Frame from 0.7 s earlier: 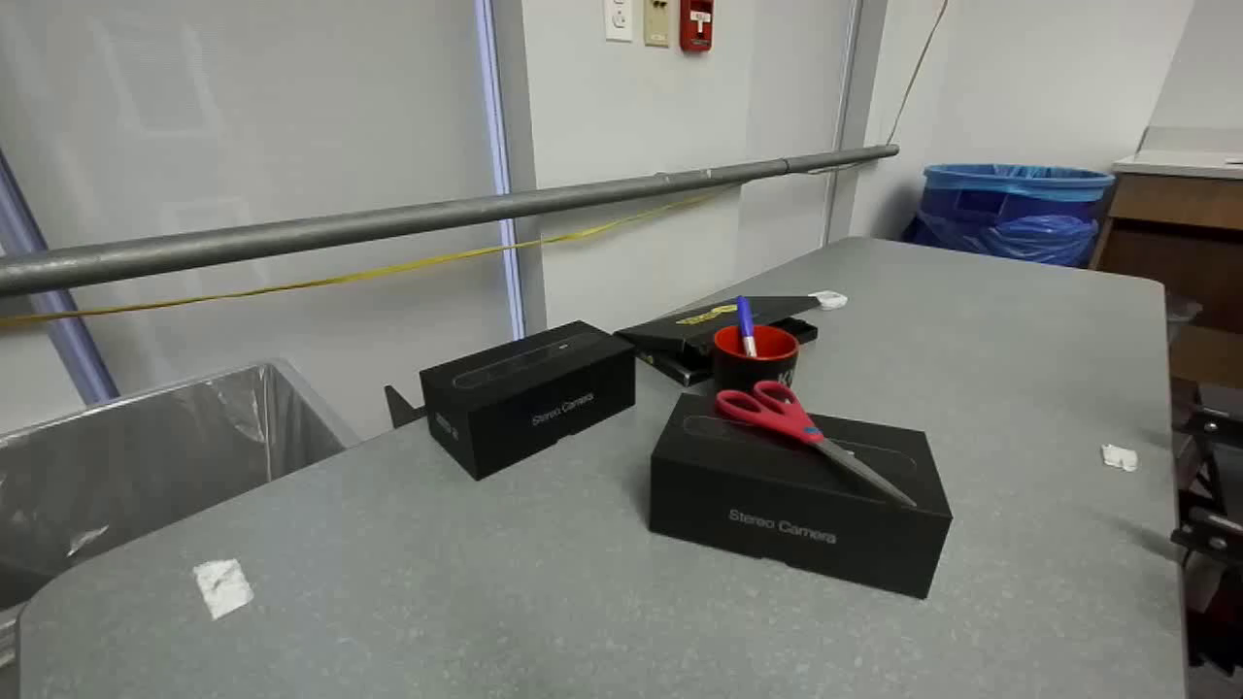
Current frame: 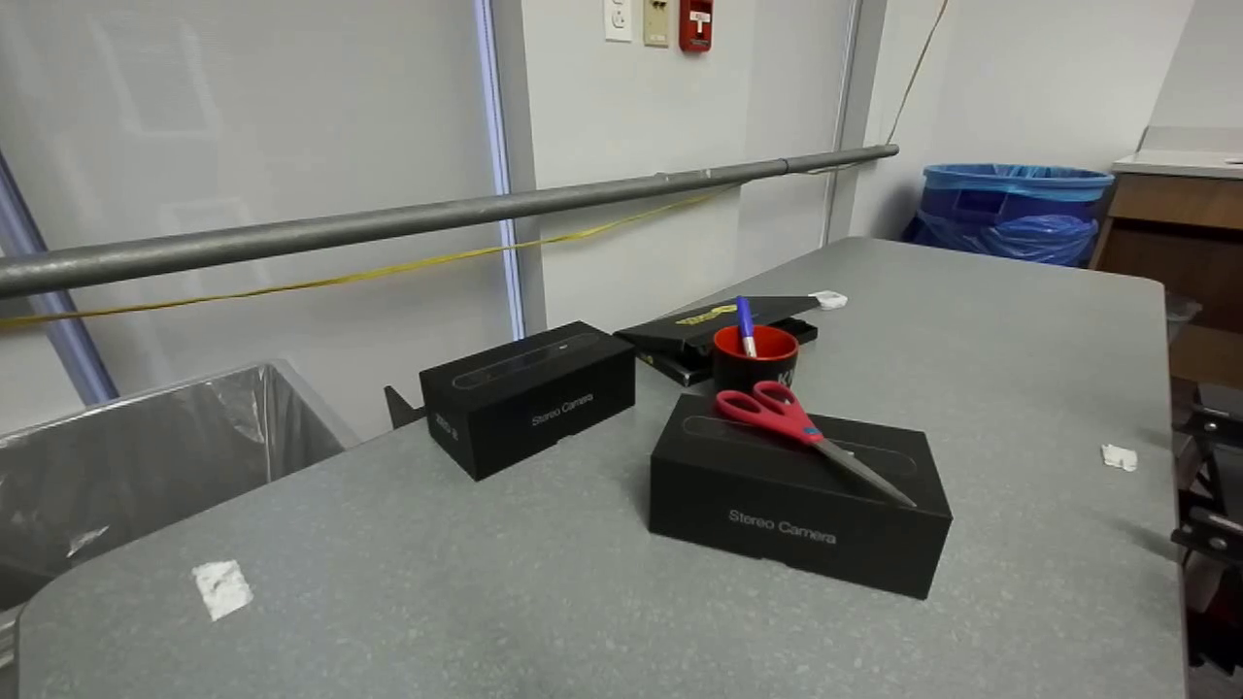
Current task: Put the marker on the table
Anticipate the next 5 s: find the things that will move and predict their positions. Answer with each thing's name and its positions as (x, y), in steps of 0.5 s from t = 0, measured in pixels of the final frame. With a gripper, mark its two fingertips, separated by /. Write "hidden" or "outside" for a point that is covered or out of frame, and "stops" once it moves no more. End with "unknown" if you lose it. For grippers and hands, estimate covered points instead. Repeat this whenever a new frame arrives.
gripper: outside (917, 50)/(919, 50) (914, 63)/(915, 64) (839, 175)/(817, 183) (802, 211)/(770, 218) (805, 230)/(772, 242) (793, 263)/(754, 283) (774, 282)/(730, 304) (754, 301)/(714, 321) (732, 314)/(719, 320) (724, 305)/(719, 308)

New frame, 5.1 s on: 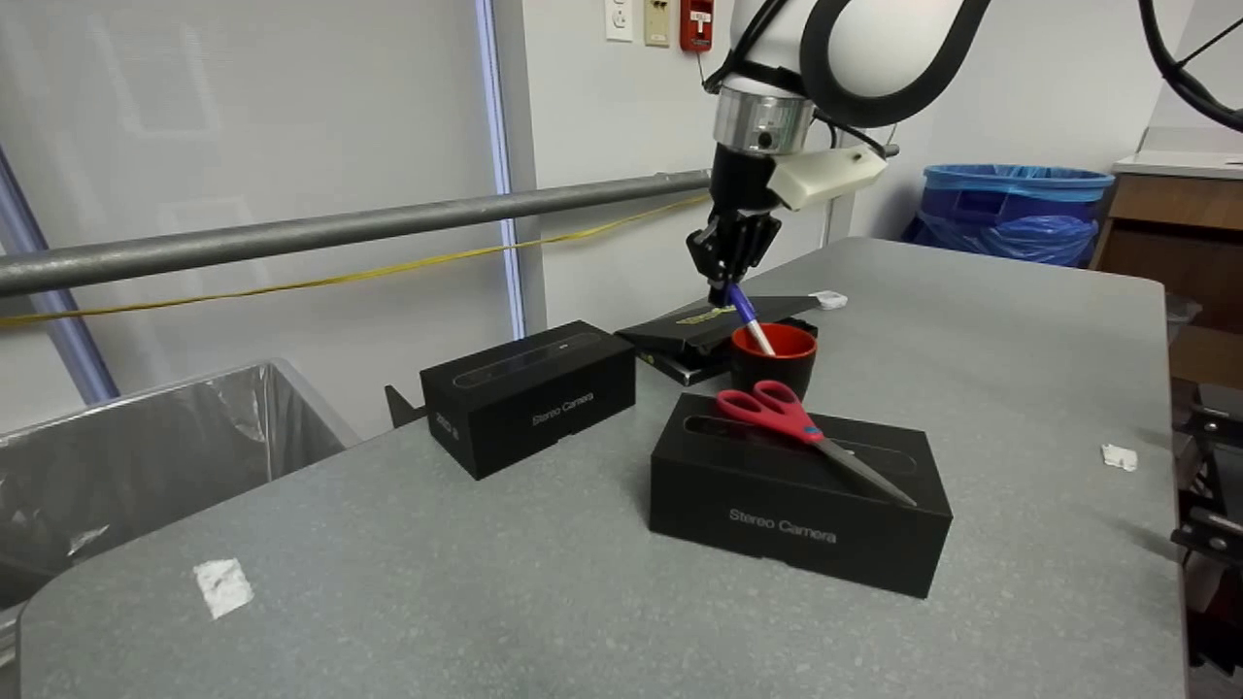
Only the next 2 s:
white marker with blue cap: (759, 336) (811, 315) (861, 307) (893, 371) (899, 390)
gripper: (722, 301)/(717, 303) (735, 210)/(729, 211) (817, 283)/(812, 285) (845, 343)/(841, 345) (862, 338)/(836, 353)

